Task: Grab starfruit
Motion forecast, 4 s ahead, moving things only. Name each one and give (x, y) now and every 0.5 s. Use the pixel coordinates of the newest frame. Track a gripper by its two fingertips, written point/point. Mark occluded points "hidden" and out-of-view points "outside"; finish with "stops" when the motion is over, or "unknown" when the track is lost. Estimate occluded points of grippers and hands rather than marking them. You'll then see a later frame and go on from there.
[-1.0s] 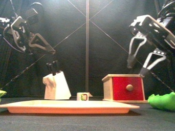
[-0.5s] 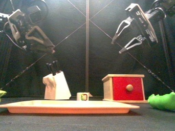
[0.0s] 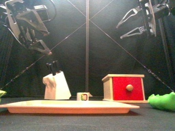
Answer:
yellow-green starfruit: (2, 96) (2, 96) (2, 96) (2, 96) (2, 96) (1, 96) (0, 97) (1, 102) (5, 84)
left gripper: (49, 34)/(51, 54) (49, 22)/(54, 44) (37, 41)/(37, 56) (25, 57)/(17, 64) (8, 72)/(4, 71) (5, 86)/(0, 86) (7, 97)/(1, 97) (3, 100)/(1, 99) (9, 85)/(11, 83)
right gripper: (117, 27)/(121, 38) (123, 28)/(127, 39) (124, 30)/(127, 40) (124, 31)/(128, 41) (125, 34)/(129, 43) (125, 35)/(129, 44) (125, 35)/(129, 45) stops

